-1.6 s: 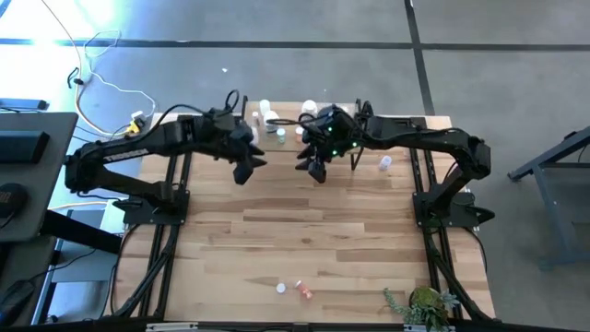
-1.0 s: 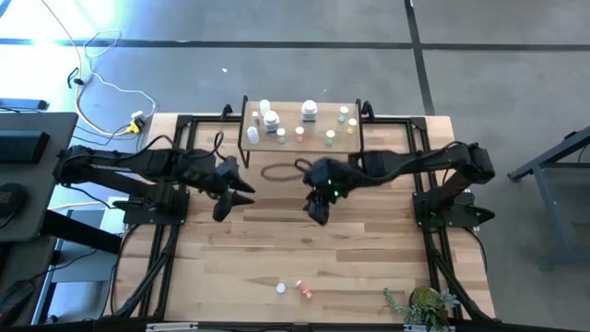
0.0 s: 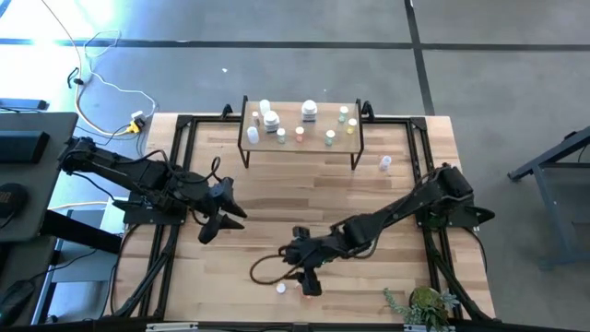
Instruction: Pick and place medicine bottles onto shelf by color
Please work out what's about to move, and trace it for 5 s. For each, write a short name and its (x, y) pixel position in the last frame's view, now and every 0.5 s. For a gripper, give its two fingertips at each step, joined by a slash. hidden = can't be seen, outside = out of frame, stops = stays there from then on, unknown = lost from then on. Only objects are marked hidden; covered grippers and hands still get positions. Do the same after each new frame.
pink bottle with white cap: (281, 288) hidden hidden hidden hidden hidden hidden (272, 219) (276, 186) (293, 135) (321, 95)
robot's left gripper: (247, 218)/(244, 228) (246, 218)/(244, 228) (247, 217)/(245, 227) (246, 216)/(245, 225) (246, 214)/(245, 224) (250, 206)/(249, 216) (253, 185)/(254, 195) (250, 155)/(254, 166) (246, 134)/(251, 143) (239, 121)/(245, 129) (239, 120)/(245, 128)
robot's right gripper: (286, 278)/(284, 263) (284, 291)/(279, 276) (283, 296)/(277, 282) (282, 298)/(277, 285) (281, 296)/(278, 289) (279, 295)/(277, 288) (274, 269)/(273, 262) (265, 230)/(266, 224) (271, 188)/(272, 182) (284, 138)/(286, 132) (317, 91)/(320, 86)

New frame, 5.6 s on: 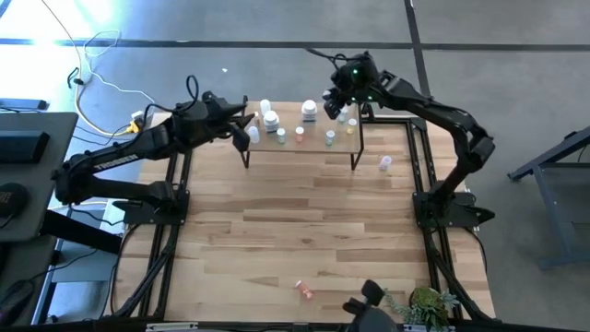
pink bottle with white cap: (327, 99) (327, 106) (329, 109) stops
robot's left gripper: (247, 106)/(254, 114) (250, 95)/(257, 102) (250, 93)/(257, 100) (250, 93)/(257, 100) (249, 93)/(257, 100) (249, 94)/(257, 101) (249, 94)/(257, 101) (249, 94)/(257, 101) (249, 94)/(257, 101) (256, 100)/(262, 108) (258, 119)/(264, 129)
robot's right gripper: (323, 98)/(326, 94) (324, 105)/(327, 101) (326, 110)/(329, 106) (325, 109)/(328, 105) (325, 110)/(329, 105) (326, 110)/(330, 105) (326, 111)/(331, 106) (326, 111)/(331, 105) (330, 102)/(337, 96) (337, 95)/(344, 89) (337, 122)/(343, 116)

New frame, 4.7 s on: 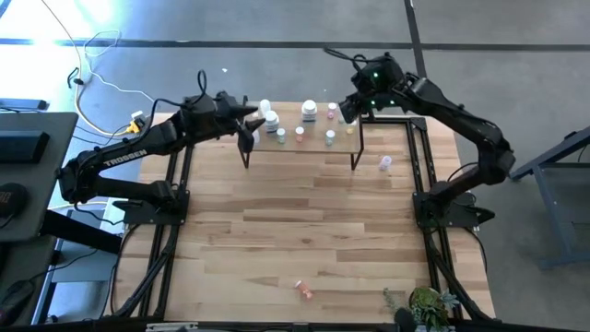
robot's left gripper: (259, 108)/(265, 118) (259, 131)/(264, 142) (255, 166)/(258, 177) (245, 194)/(246, 206) (237, 201)/(239, 214) (237, 198)/(239, 211) (237, 195)/(241, 207) stops
robot's right gripper: (339, 104)/(346, 99) (332, 137)/(338, 131) (325, 174)/(332, 168) (319, 209)/(326, 201) (300, 248)/(309, 238) (298, 277)/(305, 266) (297, 287)/(303, 274) (294, 290)/(300, 278) (296, 292)/(301, 279) (300, 287)/(307, 276) (305, 283)/(310, 278)

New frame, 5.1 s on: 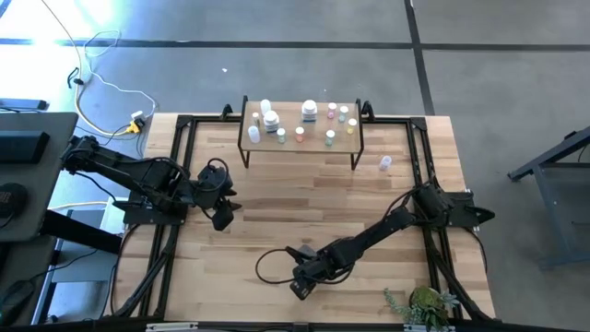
orange bottle with white cap: hidden hidden hidden hidden (266, 204) (259, 175) (256, 165) stops
robot's left gripper: (237, 195)/(241, 206) (236, 198)/(240, 209) (236, 197)/(240, 209) (241, 188)/(243, 200) (246, 185)/(246, 197) (254, 179)/(252, 192) (262, 162)/(261, 179) (270, 158)/(269, 175) (269, 159)/(268, 171) (269, 162)/(269, 168) (269, 164)/(269, 170)
robot's right gripper: (306, 283)/(310, 279) (306, 279)/(309, 275) (289, 265)/(292, 261) (271, 231)/(274, 225) (259, 205)/(262, 199) (254, 177)/(257, 171) (254, 167)/(256, 161) (251, 163)/(253, 156) (251, 163)/(254, 157) (252, 164)/(255, 158) (256, 171)/(261, 160)

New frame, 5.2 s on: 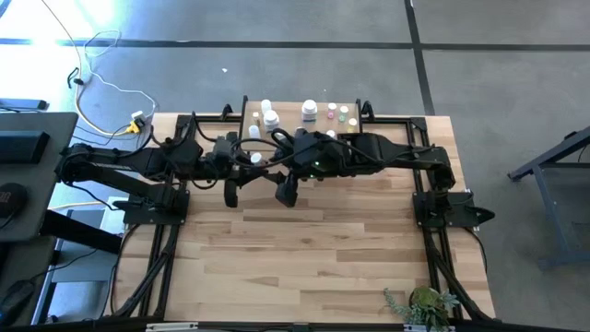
orange bottle with white cap: (258, 161) (263, 164) (267, 167) (273, 167) (278, 168) (280, 166) (280, 164) (281, 163) (284, 158) (302, 130) (328, 90)
robot's left gripper: (269, 164)/(269, 170) (264, 161)/(265, 167) (269, 166)/(271, 172) (280, 167)/(282, 173) (286, 168)/(287, 174) (288, 164)/(290, 170) (288, 163)/(290, 169) (289, 163)/(291, 169) (288, 159)/(292, 173) (284, 146)/(291, 159) (281, 132)/(288, 145)
robot's right gripper: (264, 175)/(270, 161) (281, 169)/(284, 154) (283, 165)/(282, 150) (283, 163)/(280, 149) (281, 170)/(277, 156) (281, 171)/(277, 157) (280, 168)/(278, 160) (280, 167)/(278, 160) (282, 165)/(280, 157) (294, 136)/(293, 129) (321, 91)/(321, 83)

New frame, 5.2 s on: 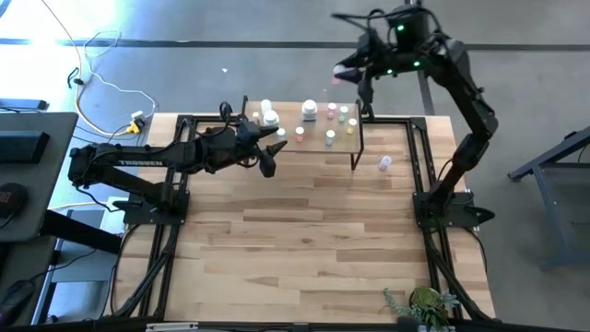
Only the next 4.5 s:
orange bottle with white cap: (338, 74) (342, 92) (345, 107) (346, 121) (347, 135) (349, 141) stops
robot's right gripper: (333, 77)/(335, 70) (341, 87)/(344, 81) (340, 115)/(342, 110) (339, 133)/(342, 128) (342, 139)/(345, 133) (344, 140)/(347, 135) (345, 142)/(349, 136) (344, 143)/(351, 133) (348, 134)/(357, 125) (366, 114)/(378, 108)

